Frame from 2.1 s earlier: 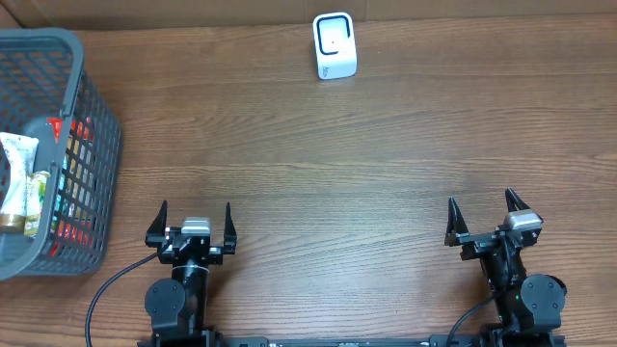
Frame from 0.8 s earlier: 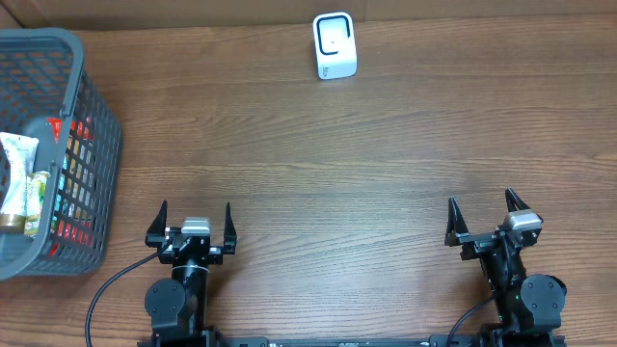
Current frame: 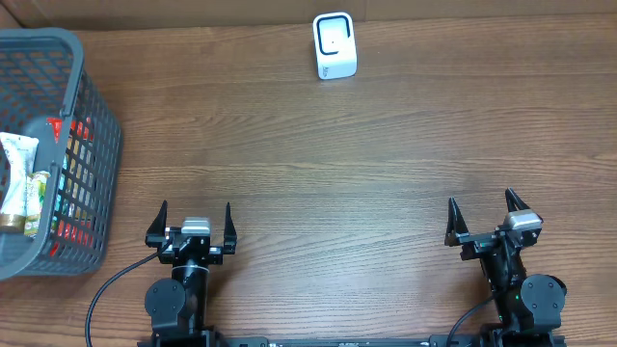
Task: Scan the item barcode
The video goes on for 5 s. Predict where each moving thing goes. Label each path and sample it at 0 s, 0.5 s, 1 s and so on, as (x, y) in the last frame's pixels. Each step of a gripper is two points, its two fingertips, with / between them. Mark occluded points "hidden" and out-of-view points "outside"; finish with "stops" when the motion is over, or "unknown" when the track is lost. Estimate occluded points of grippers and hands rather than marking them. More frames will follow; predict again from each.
robot's left gripper: (170, 202)/(223, 205) (170, 202)/(223, 205) (175, 203)/(227, 203) (160, 193)/(216, 192) (161, 157)/(218, 160) (169, 129)/(222, 130) (166, 84)/(220, 81) (5, 101)/(55, 65) outside outside/(32, 152) (39, 194)/(65, 173)

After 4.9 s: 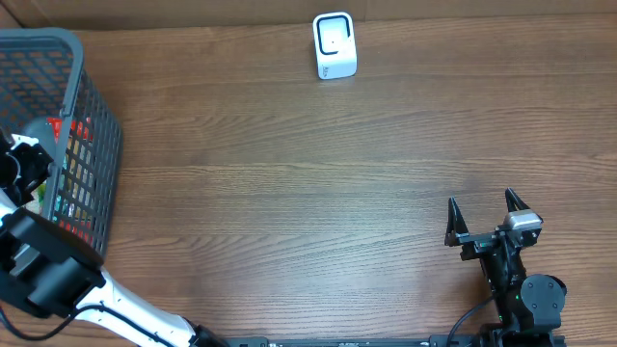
teal wipes packet: (62, 190) (62, 190) (60, 191) (25, 166) (50, 31) (267, 116) (307, 178) (320, 207) stops
robot's left gripper: (35, 195)/(62, 172) (46, 190)/(62, 178) (60, 191)/(61, 191) (19, 146)/(19, 145) (68, 52)/(68, 52) (271, 127)/(272, 127) (305, 180)/(305, 180) (282, 137)/(329, 135) (15, 125)/(65, 80) (14, 169)/(56, 131) (21, 174)/(57, 138)

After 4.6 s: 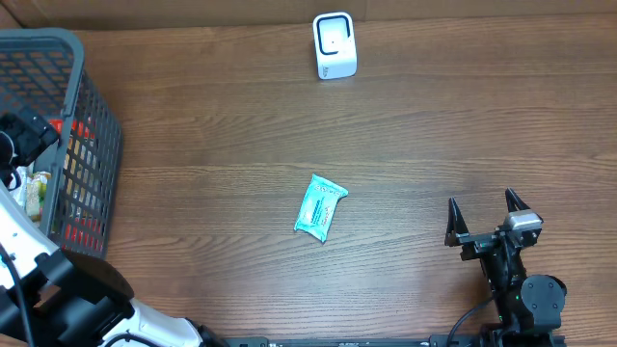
orange-ended spaghetti pack: (76, 183) (76, 183) (76, 183) (75, 183) (69, 183) (80, 158) (105, 116) (189, 116) (285, 199) (288, 205) (288, 205)
robot's left gripper: (15, 175)/(55, 137) (30, 177)/(64, 144) (72, 193)/(99, 172) (61, 188)/(96, 166) (80, 177)/(83, 176) (60, 165)/(62, 164) (4, 68)/(8, 66) (214, 117)/(216, 117) (285, 196)/(286, 196) (262, 174)/(305, 165) (138, 75)/(192, 51)

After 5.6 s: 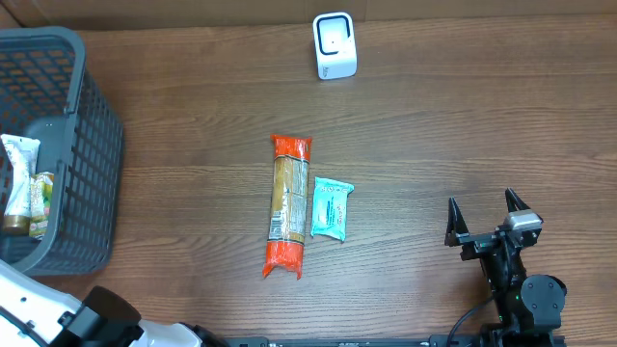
small green pouch: (40, 204) (40, 204) (40, 204) (40, 204) (40, 204) (22, 161) (4, 118) (126, 125) (230, 142) (257, 187) (257, 194)
robot's left gripper: outside outside outside/(30, 181) (17, 222)/(55, 195) (31, 222)/(62, 202) (51, 208)/(52, 208) outside (91, 101)/(91, 101) (236, 158)/(236, 158) (254, 196)/(271, 193) (247, 138)/(274, 134)

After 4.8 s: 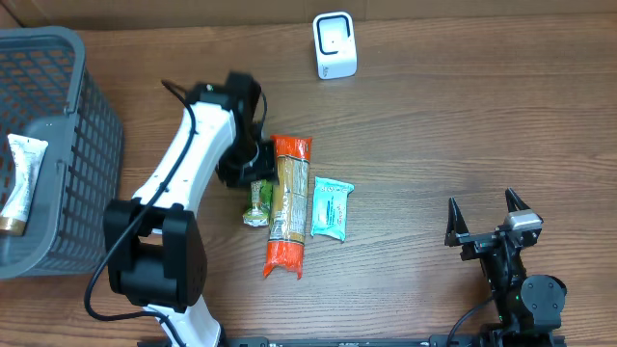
robot's left gripper: (252, 183)/(274, 179) (199, 71)/(241, 65) outside/(20, 70) outside outside/(12, 132) outside/(30, 144) outside/(39, 147) outside/(37, 142) outside/(42, 147) outside/(49, 159) outside/(47, 158)

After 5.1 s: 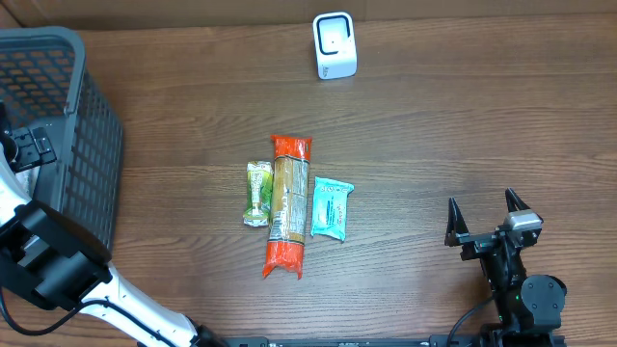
white tube with gold cap: (21, 184) (21, 184) (21, 184) (24, 186) (27, 188) (14, 161) (25, 115) (64, 46) (205, 94) (240, 157) (237, 189)
robot's left gripper: outside/(45, 157) (8, 183)/(58, 168) (11, 188)/(61, 176) (7, 189)/(57, 177) (36, 194)/(37, 194) (44, 192)/(44, 192) outside (79, 43)/(80, 43) (220, 97)/(220, 97) (238, 165)/(239, 165) (240, 196)/(240, 196)

